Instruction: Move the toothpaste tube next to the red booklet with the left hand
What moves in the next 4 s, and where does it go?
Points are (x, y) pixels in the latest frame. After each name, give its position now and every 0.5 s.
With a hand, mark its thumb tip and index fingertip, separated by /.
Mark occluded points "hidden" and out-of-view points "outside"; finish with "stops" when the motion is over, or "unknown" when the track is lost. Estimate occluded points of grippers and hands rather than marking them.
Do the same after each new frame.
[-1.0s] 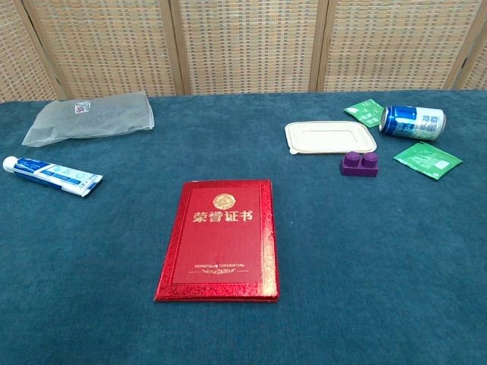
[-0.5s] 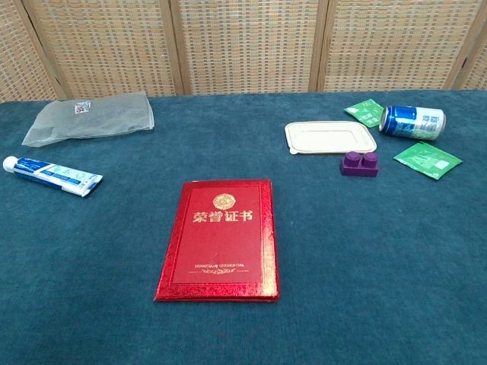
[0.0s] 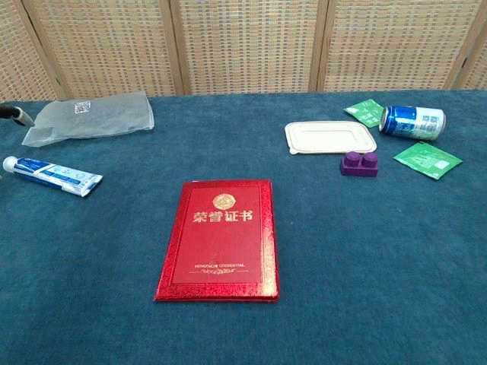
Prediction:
blue and white toothpaste tube: (55, 176) (55, 176) (52, 178) (78, 178) (91, 225) (107, 242) (126, 239) (130, 236) (130, 236)
left robot hand: (1, 177)/(33, 125) (36, 187)/(63, 153) (49, 185)/(56, 168) (67, 182)/(78, 168) (76, 219)/(94, 207) (92, 228)/(112, 221) (106, 218)/(150, 207) (73, 179)/(140, 129) (31, 140)/(76, 45)

